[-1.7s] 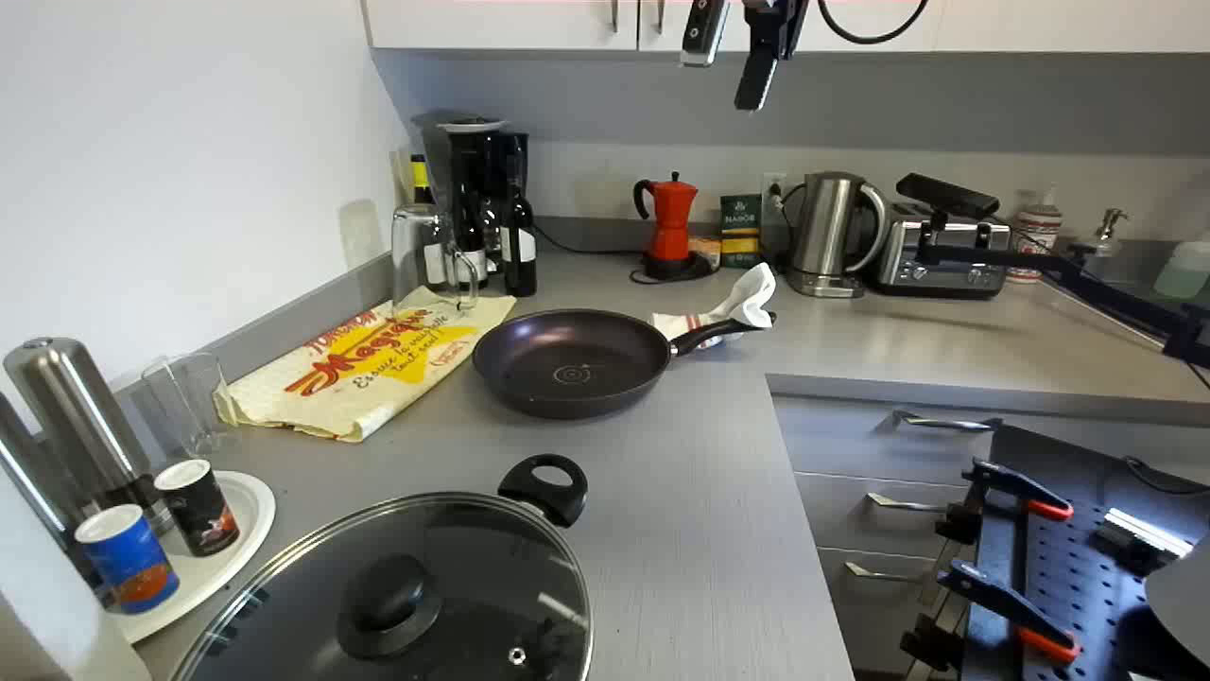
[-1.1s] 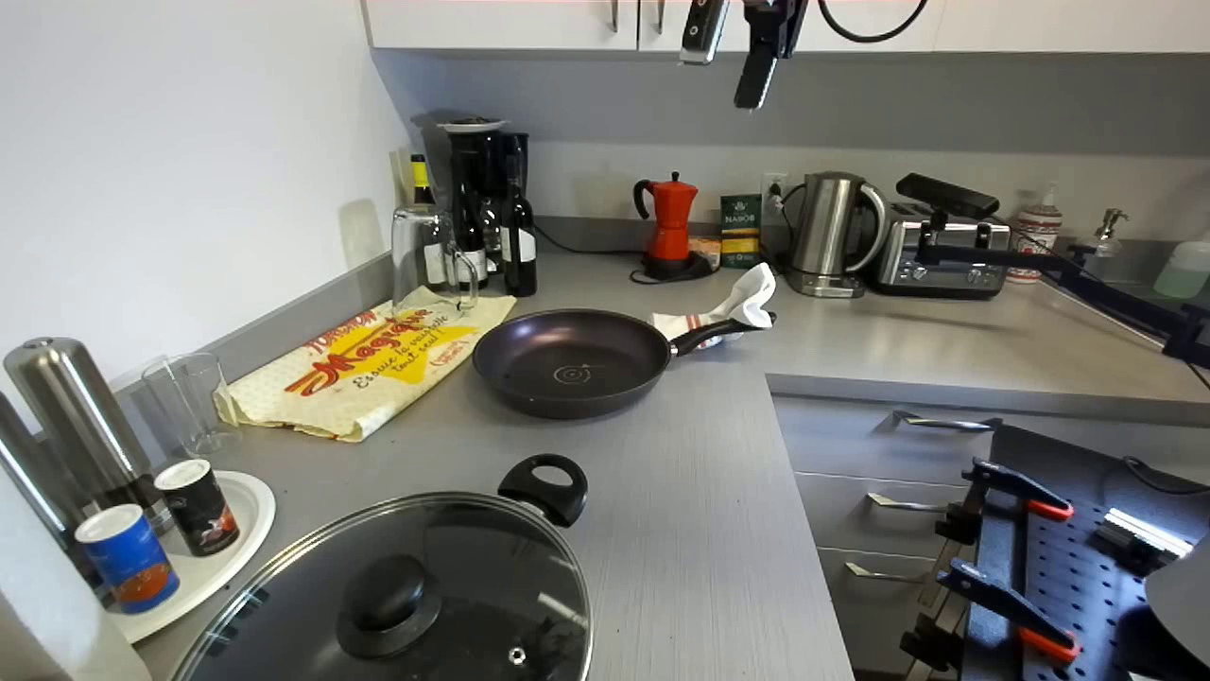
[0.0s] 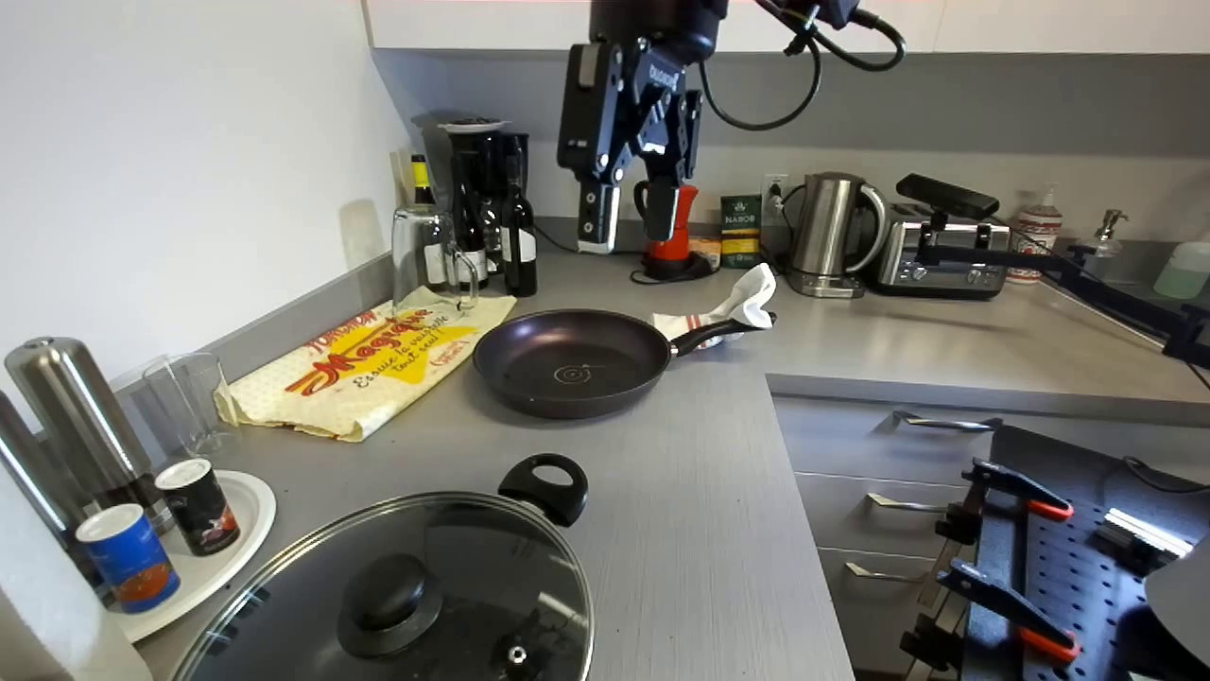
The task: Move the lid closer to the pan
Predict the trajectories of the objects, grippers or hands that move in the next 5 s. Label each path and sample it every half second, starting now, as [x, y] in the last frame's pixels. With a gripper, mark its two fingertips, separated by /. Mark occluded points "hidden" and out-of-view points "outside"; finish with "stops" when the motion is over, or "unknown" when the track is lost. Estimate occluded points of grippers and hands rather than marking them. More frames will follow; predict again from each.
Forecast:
glass lid with black knob: [380, 639] [380, 639] [380, 639] [380, 639] [380, 639] [380, 639] [380, 639] [378, 642] [372, 647] [368, 643] [367, 612]
gripper: [655, 238]/[598, 250] [589, 291]/[525, 327] [535, 354]/[460, 416] [504, 424]/[426, 520] [478, 477]/[399, 593] [459, 525]/[377, 658] [442, 544]/outside [429, 563]/[366, 663] [425, 572]/[383, 640] [420, 567]/[377, 636] [408, 537]/[364, 604]

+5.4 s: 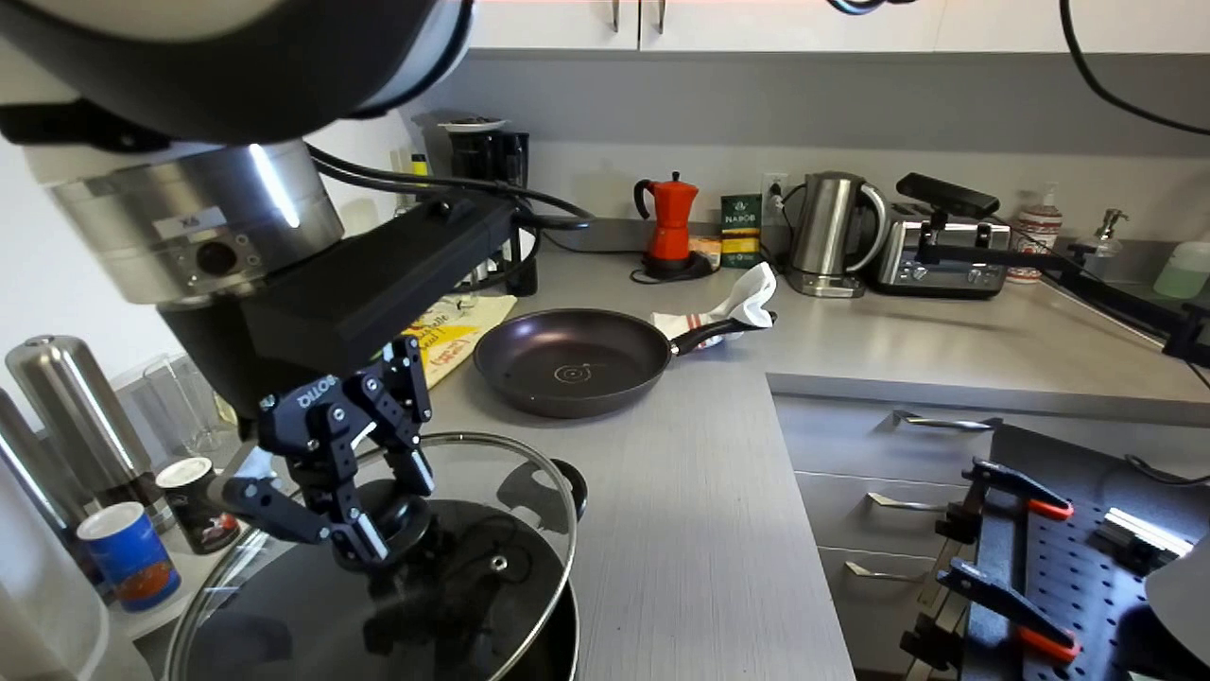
glass lid with black knob: [374, 577] [408, 526] [461, 465] [527, 434] [593, 412] [642, 406] [679, 411] [685, 435] [675, 462] [671, 483] [667, 498]
gripper: [418, 493]/[376, 549] [445, 448]/[408, 494] [492, 401]/[460, 437] [552, 371]/[523, 399] [614, 364]/[589, 388] [667, 361]/[642, 380] [702, 371]/[677, 387] [707, 396]/[682, 413] [689, 429]/[664, 447] [687, 458]/[663, 477] [686, 461]/[661, 480]

